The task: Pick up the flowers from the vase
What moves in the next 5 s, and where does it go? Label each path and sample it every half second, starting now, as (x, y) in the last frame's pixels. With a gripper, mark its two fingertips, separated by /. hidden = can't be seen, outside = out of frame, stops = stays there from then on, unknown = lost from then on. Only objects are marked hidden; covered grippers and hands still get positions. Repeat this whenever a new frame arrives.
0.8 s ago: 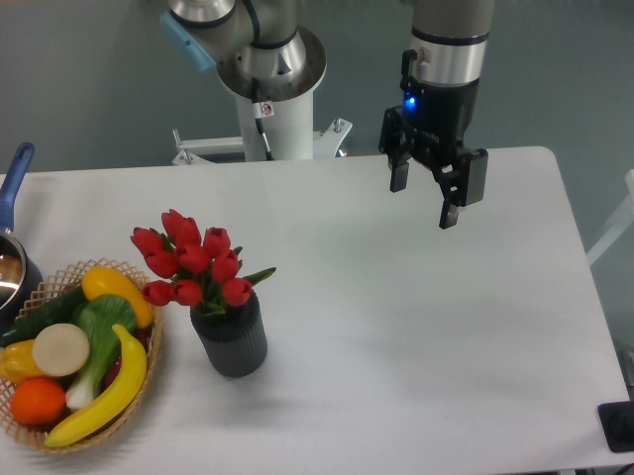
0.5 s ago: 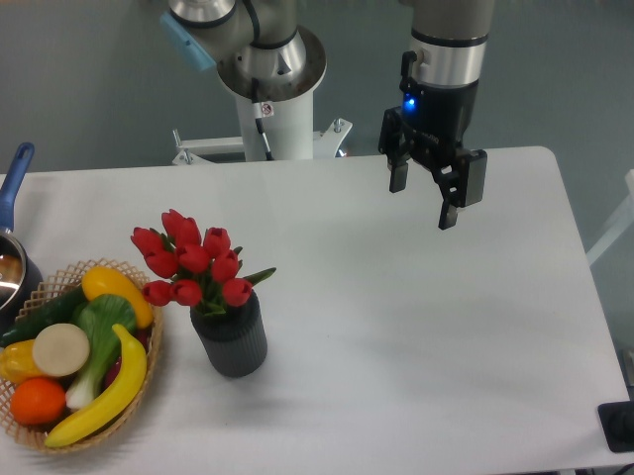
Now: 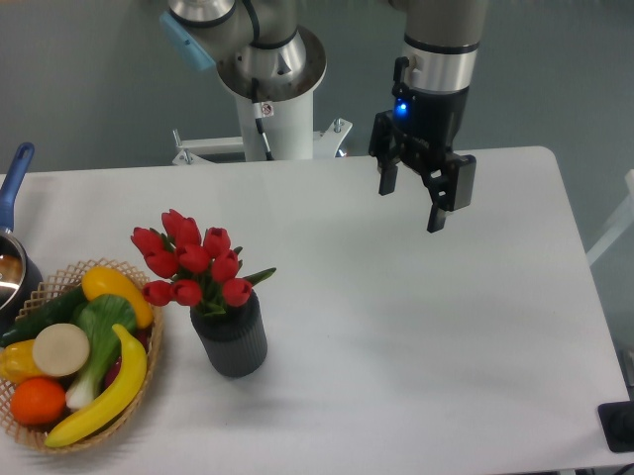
gripper: (434, 228)/(389, 194) (406, 244)/(355, 216) (361, 253)/(310, 221) (315, 249)/(265, 214) (284, 250)/(237, 212) (280, 267)/(234, 228) (263, 283)/(220, 242) (253, 294)/(211, 251) (244, 304)/(204, 261) (235, 306)/(196, 262) (231, 313)/(192, 269)

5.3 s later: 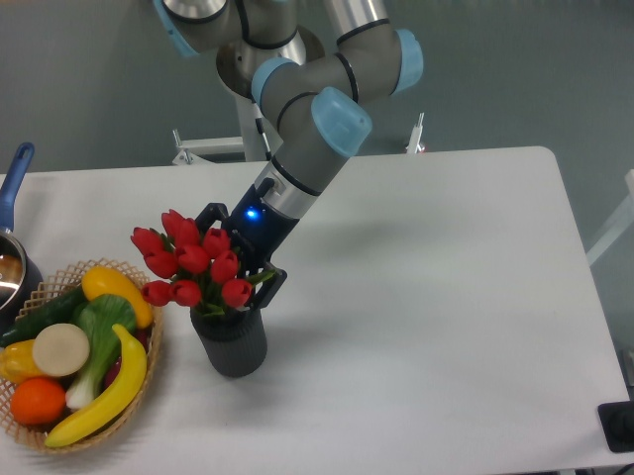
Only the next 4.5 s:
red tulip bouquet: (200, 274) (192, 278) (198, 273) (203, 269) (207, 258) (208, 238) (206, 217) (211, 195) (244, 174) (269, 159)
gripper: (225, 316)/(188, 271) (212, 312)/(189, 284) (207, 308)/(193, 290) (209, 305)/(194, 287) (222, 296)/(204, 278) (227, 285)/(206, 266) (205, 257)/(183, 237) (202, 237)/(178, 217) (236, 221)/(209, 200) (287, 213)/(257, 193)

